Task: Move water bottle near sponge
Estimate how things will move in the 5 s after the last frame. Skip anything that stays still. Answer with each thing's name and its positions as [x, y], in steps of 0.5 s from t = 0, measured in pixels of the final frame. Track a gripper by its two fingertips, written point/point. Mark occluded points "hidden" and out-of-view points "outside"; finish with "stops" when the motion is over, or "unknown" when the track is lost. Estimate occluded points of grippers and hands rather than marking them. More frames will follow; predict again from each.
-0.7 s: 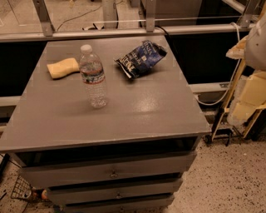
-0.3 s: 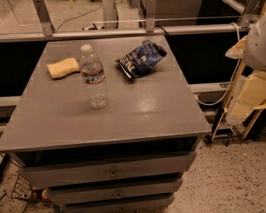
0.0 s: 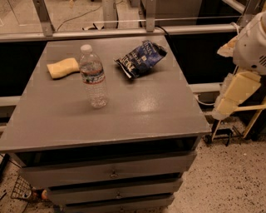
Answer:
clear plastic water bottle: [93, 77] [93, 77] [93, 77] [93, 77] [93, 77] [93, 77] [93, 77] [92, 77] [101, 71] [107, 63] [98, 58]
robot gripper with yellow fingers: [216, 116]/[218, 52] [172, 104]/[180, 50] [141, 95]/[154, 47] [120, 89]/[134, 45] [104, 88]/[118, 42] [91, 87]/[103, 41] [84, 85]/[91, 44] [80, 76]/[87, 54] [90, 68]/[96, 51] [97, 59]/[102, 44] [87, 53]/[93, 38]

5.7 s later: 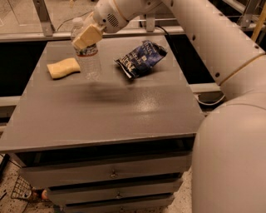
robot gripper with yellow fingers: [75, 44]/[81, 30] [74, 44]/[79, 30] [72, 44]/[78, 31] [71, 44]/[77, 32] [71, 44]/[77, 32] [71, 44]/[77, 32] [71, 44]/[77, 31] [70, 53]/[80, 27] [77, 55]/[89, 25] [89, 55]/[103, 24] [101, 54]/[116, 24]

